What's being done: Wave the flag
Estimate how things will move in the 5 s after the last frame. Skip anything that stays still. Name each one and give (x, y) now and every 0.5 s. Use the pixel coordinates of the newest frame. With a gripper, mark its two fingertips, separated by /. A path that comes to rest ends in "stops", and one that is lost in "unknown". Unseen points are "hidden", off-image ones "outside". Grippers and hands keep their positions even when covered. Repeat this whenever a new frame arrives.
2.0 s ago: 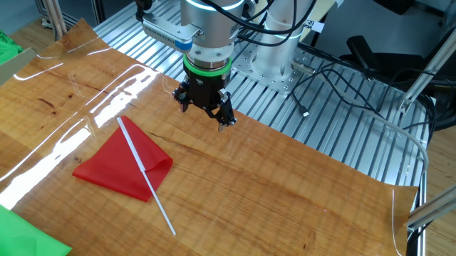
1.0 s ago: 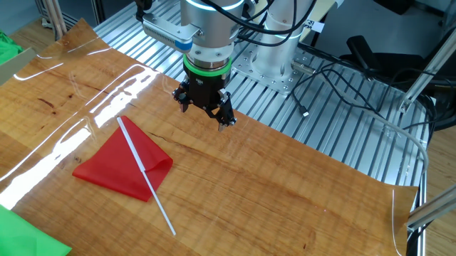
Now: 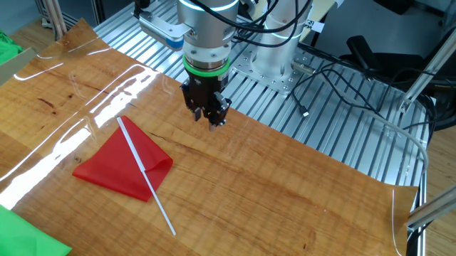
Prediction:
gripper: (214, 128)/(198, 118) (207, 127)/(205, 126) (206, 134)/(206, 134) (207, 144)/(207, 144) (205, 160)/(205, 158) (198, 173)/(199, 167) (191, 178)/(193, 171) (191, 178)/(193, 171) (191, 178)/(192, 171) (191, 180)/(193, 169) (188, 188)/(193, 176)

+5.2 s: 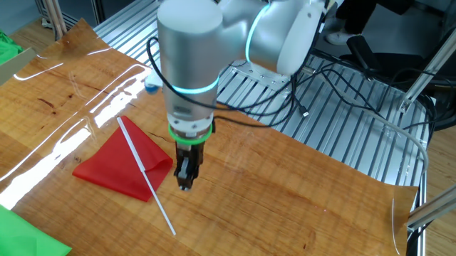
red flag with white pole: (130, 165) (130, 165) (130, 165) (130, 165) (130, 165) (130, 165) (119, 170) (103, 178) (101, 177) (96, 179) (92, 184)
gripper: (188, 188)/(193, 175) (181, 204)/(188, 191) (168, 215)/(177, 203) (161, 221)/(171, 209) (157, 224)/(169, 212) (158, 223)/(169, 212) (161, 220)/(167, 214) (163, 218)/(164, 218) (163, 218)/(163, 217) (164, 209)/(165, 208) (169, 192)/(169, 191)

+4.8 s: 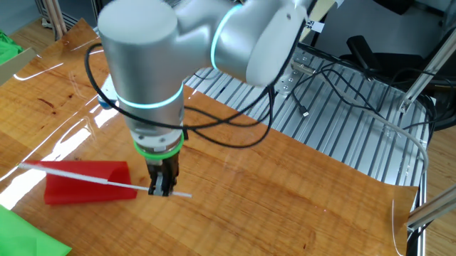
red flag with white pole: (91, 182) (94, 192) (97, 204) (100, 209) (120, 200) (130, 202) (127, 208) (122, 215) (121, 218) (113, 213) (108, 207)
gripper: (168, 195)/(168, 194) (172, 179)/(172, 178) (180, 163)/(180, 163) (195, 147)/(195, 146) (215, 125)/(215, 125) (223, 114)/(222, 113) (210, 109)/(209, 108) (195, 114)/(194, 114) (193, 116)/(192, 115) (195, 116)/(194, 115) (199, 116)/(198, 116)

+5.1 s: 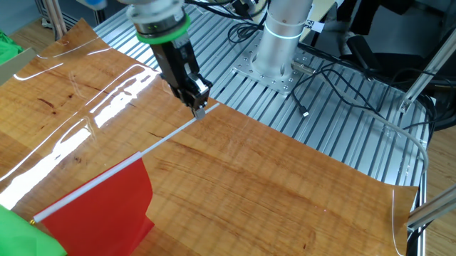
red flag with white pole: (107, 206) (107, 205) (112, 208) (128, 213) (142, 219) (132, 221) (118, 223) (133, 227) (140, 223) (125, 222) (107, 221)
gripper: (200, 116)/(199, 116) (202, 117)/(201, 116) (203, 118)/(202, 118) (219, 126)/(218, 126) (217, 130)/(217, 129) (188, 123)/(187, 122) (190, 124)/(189, 124) (219, 141)/(219, 140) (223, 143)/(222, 142) (195, 133)/(194, 133) (182, 129)/(182, 128)

